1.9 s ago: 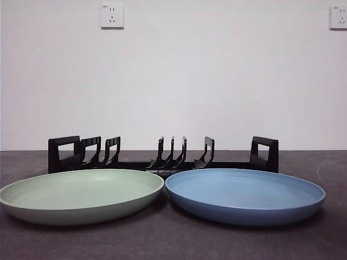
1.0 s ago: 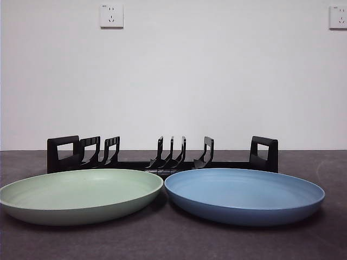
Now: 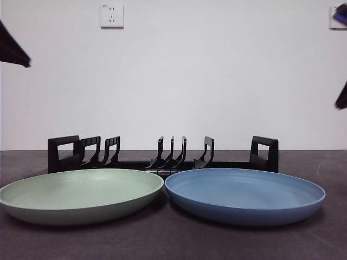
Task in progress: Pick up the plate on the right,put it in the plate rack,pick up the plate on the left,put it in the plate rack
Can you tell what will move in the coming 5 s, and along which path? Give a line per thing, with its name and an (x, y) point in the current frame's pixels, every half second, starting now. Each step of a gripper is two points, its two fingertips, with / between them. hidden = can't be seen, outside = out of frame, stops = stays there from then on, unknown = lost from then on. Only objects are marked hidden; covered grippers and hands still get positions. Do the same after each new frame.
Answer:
blue plate: (245, 196) (245, 196) (245, 196) (251, 167) (246, 127) (235, 110) (230, 114) (201, 101) (166, 42) (125, 70) (98, 99)
left gripper: (29, 64)/(27, 65) (78, 57)/(58, 79) (107, 54)/(84, 76) (145, 42)/(129, 51) (164, 59)/(156, 69) (180, 111)/(173, 145) (183, 127)/(179, 148) (187, 108)/(183, 119) (179, 25)/(174, 30) (131, 45)/(128, 49) (100, 71)/(98, 73)
right gripper: (337, 106)/(340, 108) (307, 149)/(330, 161) (303, 196)/(320, 198) (308, 164)/(318, 165) (305, 115)/(314, 119) (292, 100)/(303, 106) (288, 93)/(302, 106) (273, 76)/(290, 103) outside outside outside

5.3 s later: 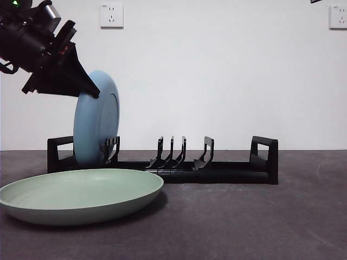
green plate: (82, 196) (82, 196) (82, 196) (82, 196) (81, 197) (85, 193) (125, 162) (174, 113) (186, 90) (184, 70) (193, 74)
left gripper: (99, 93)/(97, 96) (99, 38)/(85, 55) outside outside outside outside outside outside (184, 62)/(177, 76) (201, 79)/(193, 95) (203, 81)/(196, 94)
right gripper: (290, 0)/(311, 2) (230, 15)/(253, 44) (175, 111)/(204, 134) (155, 163)/(184, 181) (148, 185)/(167, 195) (158, 187)/(165, 188) (196, 147)/(203, 146) (234, 106)/(243, 104) (245, 86)/(255, 87) (247, 66)/(259, 70) (259, 33)/(272, 46)

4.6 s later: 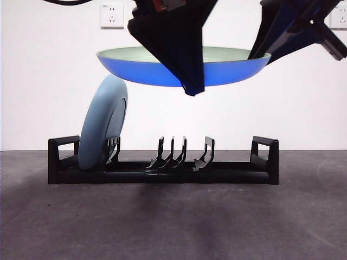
green plate: (184, 66) (195, 76) (215, 76) (238, 56) (210, 32) (204, 61) (199, 90) (199, 112) (202, 121) (206, 124) (206, 124)
left gripper: (201, 79)/(194, 94) (203, 82)/(196, 94) (223, 77)/(216, 85) (256, 33)/(251, 40) outside outside (210, 55)/(207, 59) (212, 82)/(210, 86) (216, 93)/(205, 100) outside outside
right gripper: (248, 62)/(260, 66) (262, 24)/(276, 40) (293, 0)/(310, 3) outside outside outside outside outside outside outside outside

